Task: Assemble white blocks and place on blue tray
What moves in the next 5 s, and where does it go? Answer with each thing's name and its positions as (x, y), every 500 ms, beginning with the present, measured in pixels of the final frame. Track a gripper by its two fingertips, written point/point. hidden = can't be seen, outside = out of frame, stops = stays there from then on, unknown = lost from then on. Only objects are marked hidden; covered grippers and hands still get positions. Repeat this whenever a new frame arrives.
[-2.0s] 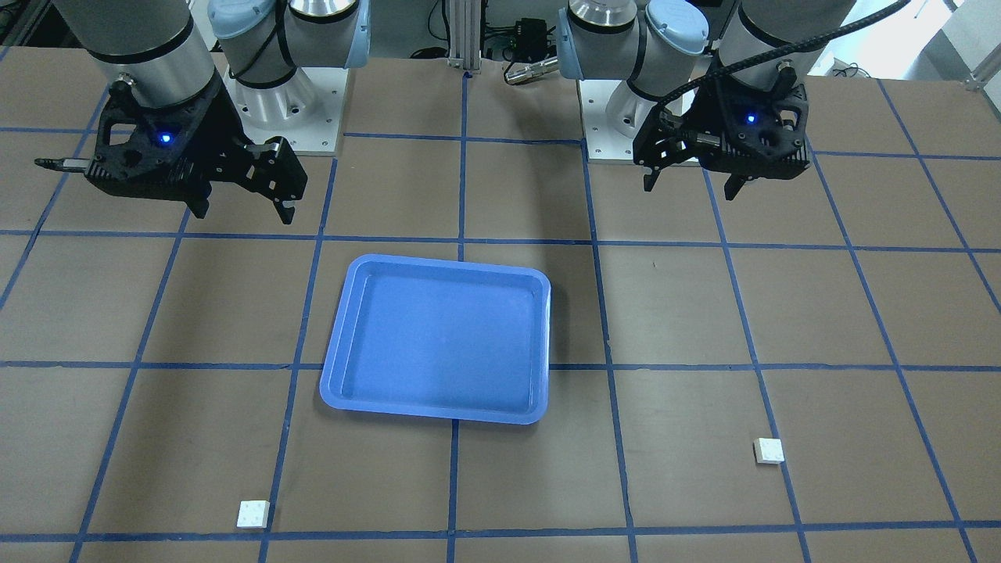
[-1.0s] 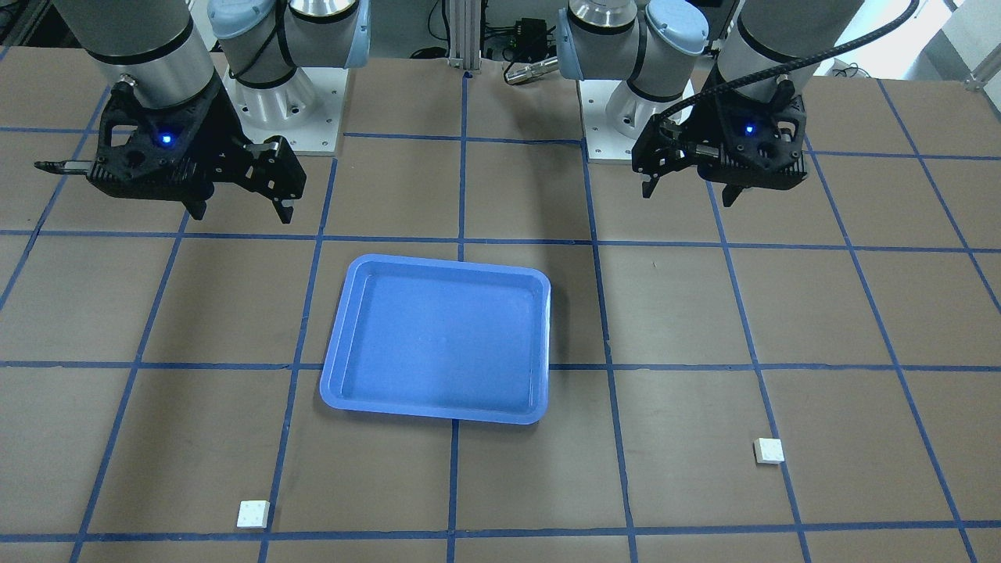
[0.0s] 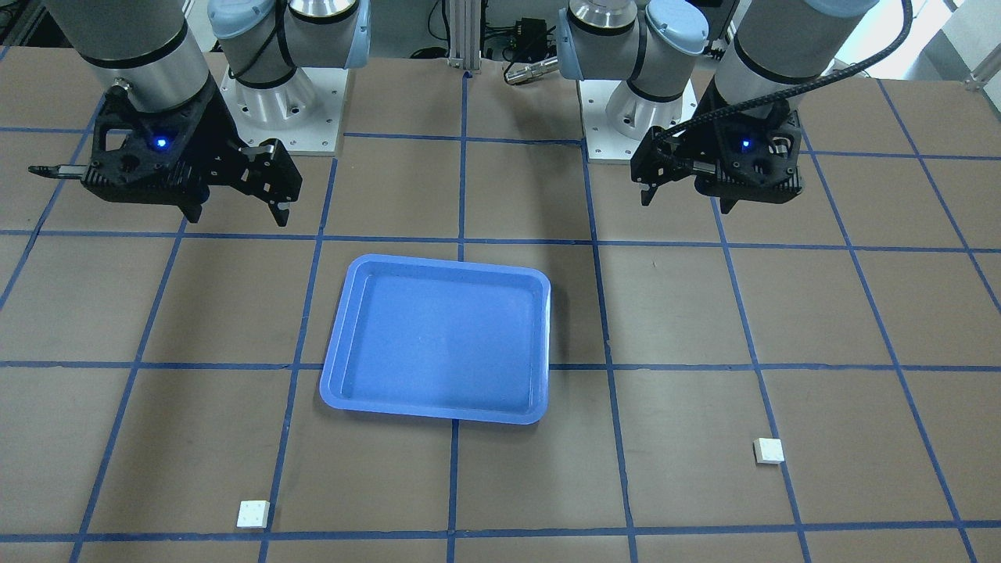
small white block: (253, 513) (253, 513) (253, 513) (253, 513) (253, 513) (253, 513) (253, 513) (253, 513) (253, 513) (253, 513) (259, 485)
small white block: (768, 450) (768, 450) (768, 450) (768, 450) (768, 450) (768, 450) (768, 450) (768, 450) (771, 451) (774, 452) (693, 427)
robot's left gripper: (717, 210)/(646, 203) (723, 222)/(652, 213) (785, 283)/(715, 274) (826, 363)/(762, 356) (820, 416)/(761, 409) (806, 440)/(751, 432) (798, 447)/(746, 440) (799, 456)/(751, 452) (790, 454)/(752, 450) (781, 453)/(759, 450) (743, 441)/(720, 438)
robot's right gripper: (283, 221)/(203, 218) (278, 222)/(197, 219) (273, 236)/(189, 259) (247, 336)/(182, 400) (180, 431)/(133, 510) (150, 470)/(116, 546) (202, 479)/(183, 549) (254, 463)/(246, 530) (257, 467)/(249, 533) (261, 468)/(254, 529) (263, 485)/(260, 512)

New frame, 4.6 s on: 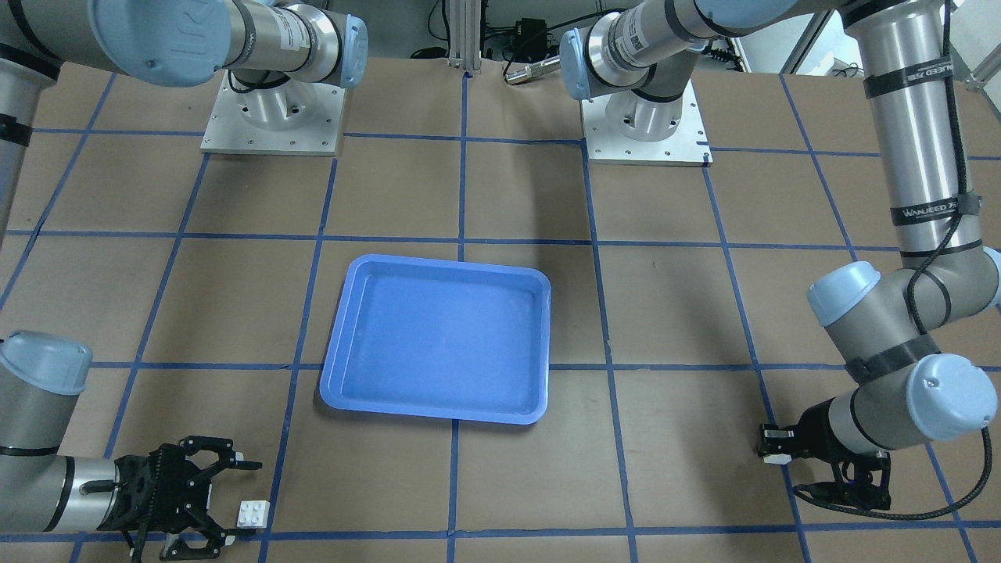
small white block: (253, 513) (260, 477) (267, 441) (287, 385) (313, 320) (334, 321) (354, 324) (367, 327) (386, 329) (404, 330) (415, 328)
small white block: (774, 452) (669, 419) (564, 387) hidden hidden hidden hidden hidden hidden (444, 328) (444, 328)
robot's left gripper: (780, 451)/(758, 449) (719, 434)/(696, 432) (585, 394)/(561, 393) (497, 348)/(475, 347) (461, 328)/(440, 326) (454, 328)/(434, 326) (455, 329)/(434, 327) (466, 329)/(423, 325) (504, 339)/(447, 337) (595, 340)/(530, 342) (688, 303)/(618, 303)
robot's right gripper: (262, 471)/(256, 525) (261, 485)/(258, 512) (268, 446)/(265, 473) (302, 343)/(300, 368) (334, 302)/(332, 323) (356, 309)/(353, 329) (369, 316)/(366, 336) (374, 317)/(371, 337) (389, 320)/(386, 339) (411, 320)/(408, 340) (422, 317)/(419, 337)

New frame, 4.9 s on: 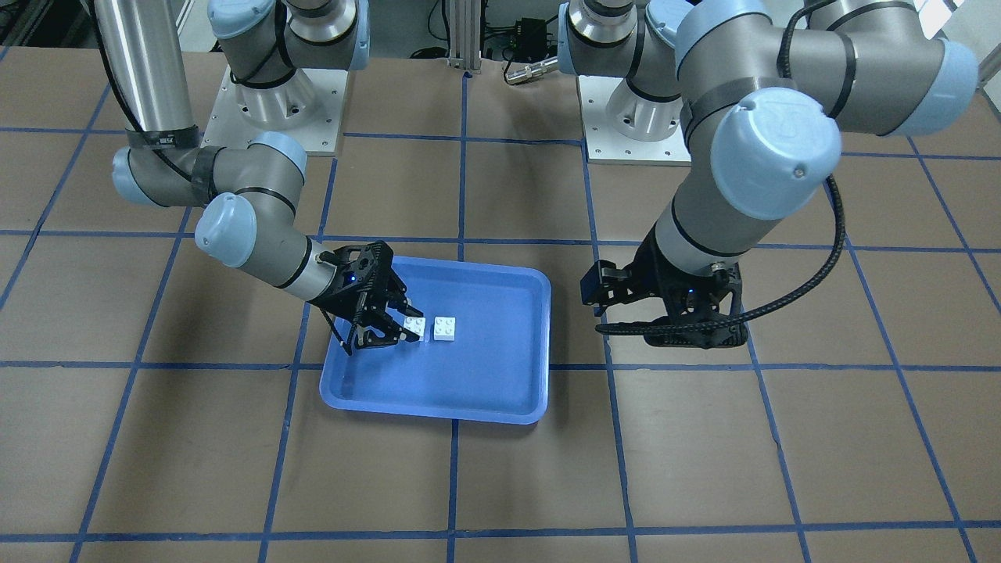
robot's left gripper: (673, 309)/(603, 309) (718, 270)/(645, 270) (721, 242)/(649, 243) (722, 236)/(650, 237) (723, 235)/(651, 237) (723, 235)/(650, 237) (723, 235)/(651, 237) (721, 235)/(649, 236) (730, 232)/(657, 234) stops
robot's right gripper: (421, 318)/(418, 337) (425, 317)/(421, 336) (427, 316)/(424, 335) (434, 315)/(431, 334) (435, 315)/(432, 334) (435, 316)/(432, 335) (433, 305)/(427, 345) (409, 319)/(393, 371) (346, 290)/(313, 350) (296, 227)/(230, 278) (279, 217)/(192, 231)

